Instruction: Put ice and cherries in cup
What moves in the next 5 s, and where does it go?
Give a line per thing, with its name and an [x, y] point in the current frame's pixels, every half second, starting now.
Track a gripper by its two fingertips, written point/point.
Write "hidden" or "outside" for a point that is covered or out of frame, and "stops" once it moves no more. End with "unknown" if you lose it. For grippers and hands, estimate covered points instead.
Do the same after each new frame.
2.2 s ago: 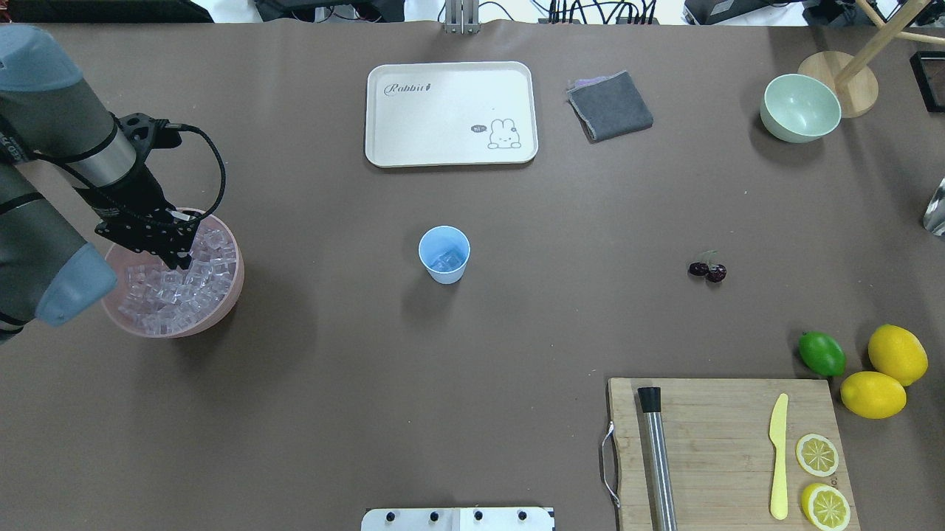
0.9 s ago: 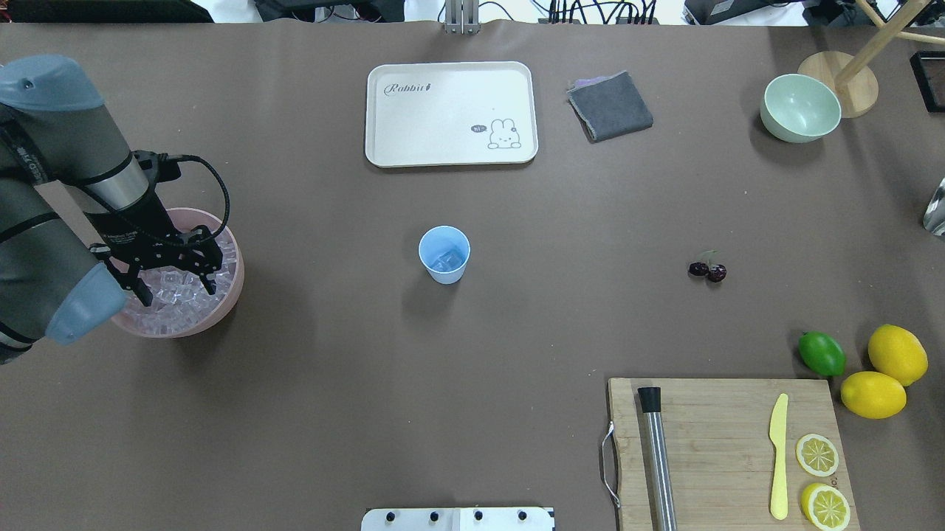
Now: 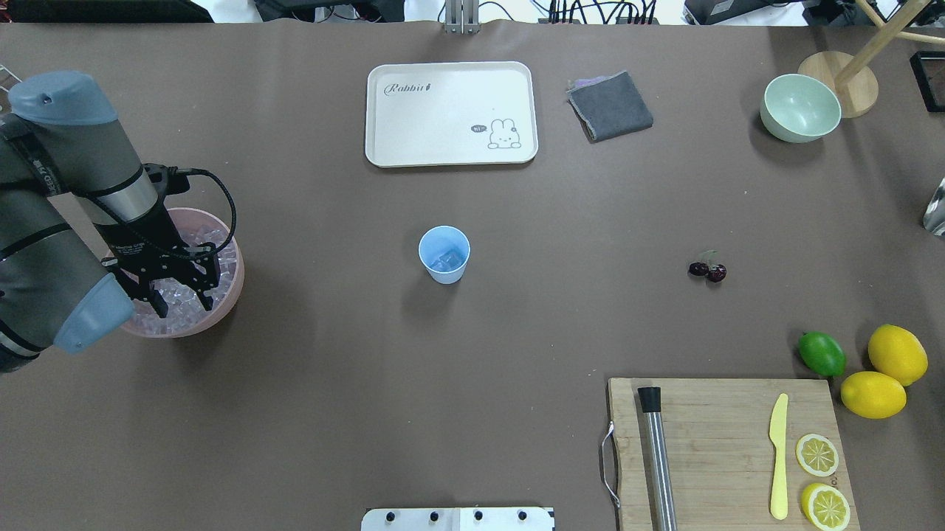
robot's left gripper: [167, 313]/[210, 306] [169, 313]/[207, 307] [174, 315]/[206, 310] [184, 325]/[215, 321] [194, 326]/[211, 324] [200, 320]/[200, 320] [187, 304]/[194, 304] [169, 304]/[212, 300] [144, 317]/[207, 310] [129, 329]/[193, 320] [135, 332]/[198, 320]

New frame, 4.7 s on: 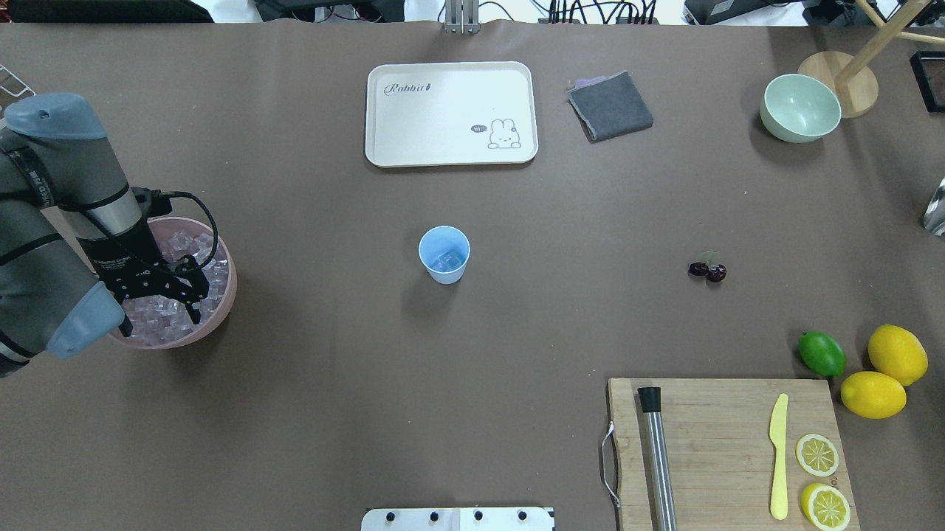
robot's left gripper: [132, 332]/[196, 321] [138, 329]/[200, 317] [146, 318]/[208, 304] [144, 321]/[206, 306] [152, 315]/[213, 302] [149, 284]/[208, 287] [143, 271]/[202, 281] [146, 266]/[200, 281] [144, 275]/[196, 289] [146, 278]/[195, 290] [162, 290]/[194, 297]

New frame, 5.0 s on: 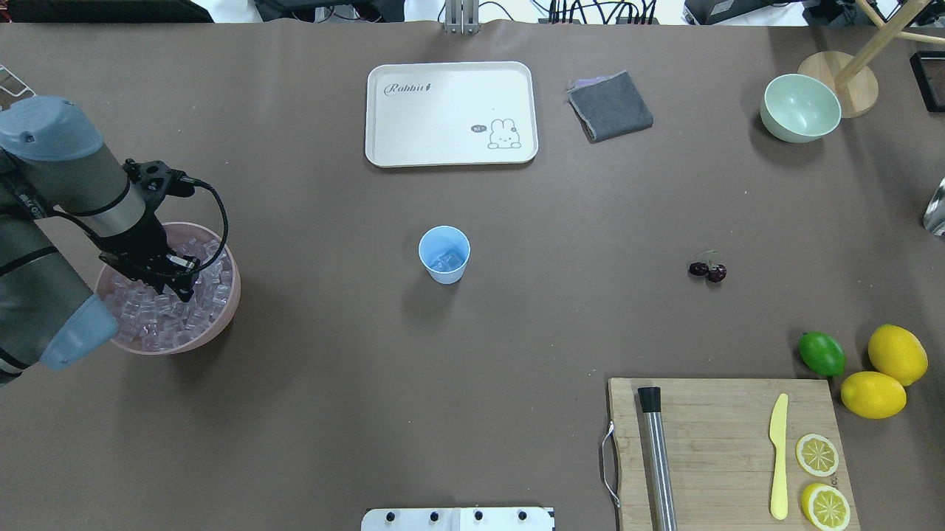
clear ice cube: [173, 291] [171, 288] [165, 282] [187, 261] [255, 260] [330, 256] [386, 257] [419, 245] [434, 242] [440, 245] [444, 263]
robot's left gripper: [164, 291]/[193, 297] [170, 291]/[186, 295] [162, 286]/[179, 288] [179, 266]/[197, 267] [252, 267]/[270, 266] [325, 265]/[343, 262] [382, 265]/[399, 261] [416, 251]/[433, 246] [431, 253]/[448, 248] [435, 255]/[453, 249] [421, 256]/[469, 240]

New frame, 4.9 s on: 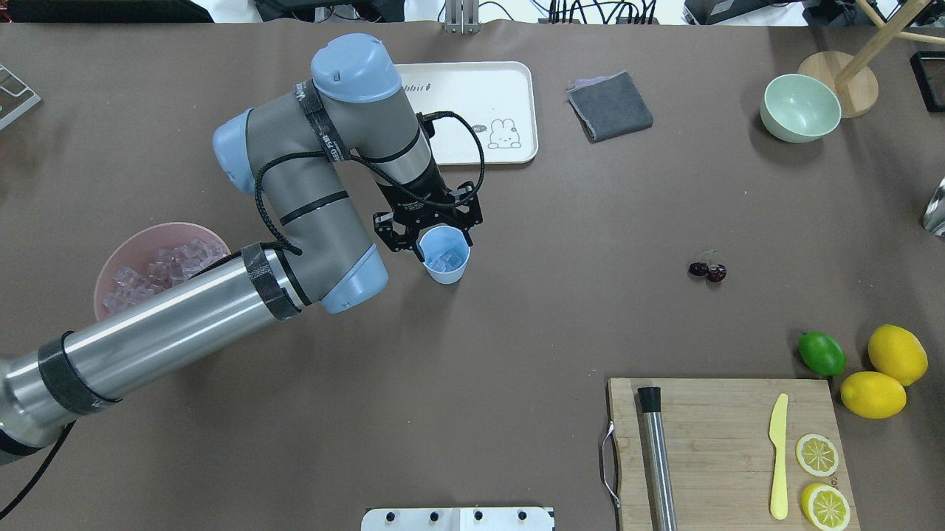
robot's left gripper: [426, 256]/[464, 244] [388, 244]/[443, 226] [249, 181]/[307, 174] [78, 130]/[137, 143] outside outside outside stops
robot's right gripper: outside outside outside outside outside outside outside [844, 222]/[902, 225] [731, 258]/[788, 261] [706, 275]/[763, 277] [685, 266]/[739, 268]

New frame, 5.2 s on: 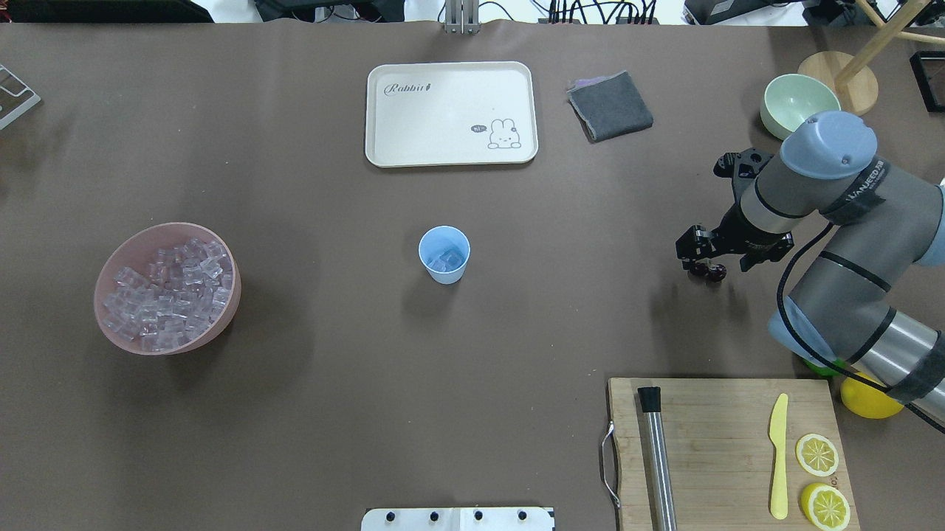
pair of dark cherries: [707, 270] [707, 270] [707, 270] [707, 270] [707, 270] [705, 271] [703, 272] [701, 272] [696, 265] [692, 258] [682, 249]
robot's right gripper: [685, 265]/[738, 267] [688, 267]/[740, 268] [687, 267]/[739, 269] [685, 268]/[736, 269] [683, 268]/[735, 269] [682, 269]/[733, 271] [679, 272]/[729, 273] [683, 273]/[714, 274] [688, 272]/[703, 272] [686, 262]/[697, 262] [671, 250]/[681, 251]

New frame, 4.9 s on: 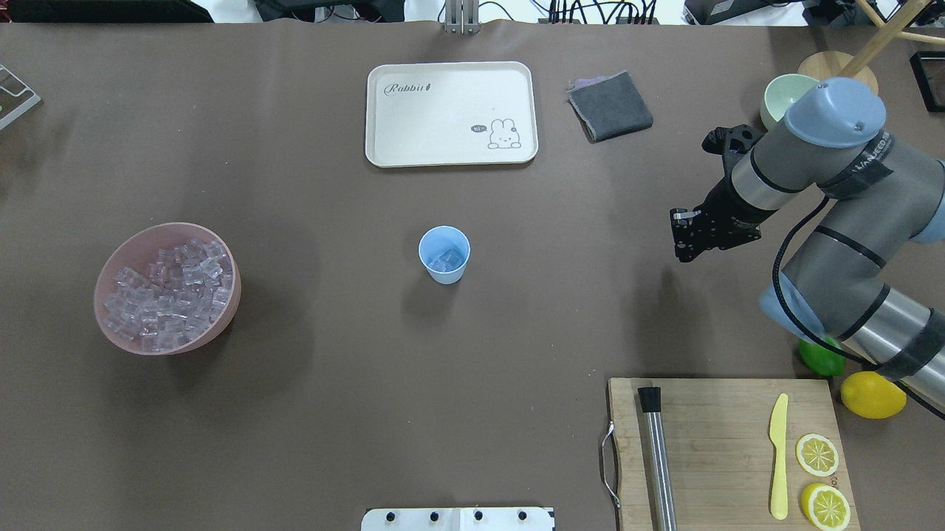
pair of dark cherries: [688, 252] [661, 238] [623, 233] [558, 239] [493, 247] [447, 246] [439, 243] [439, 242] [439, 250] stops
robot's right gripper: [677, 253]/[687, 254] [650, 238]/[660, 239] [620, 228]/[629, 230] [552, 235]/[560, 237] [484, 250]/[493, 253] [437, 245]/[446, 248] [432, 241]/[440, 244] [433, 239]/[442, 242] [424, 236]/[452, 246] [418, 229]/[471, 249] [466, 210]/[520, 230]

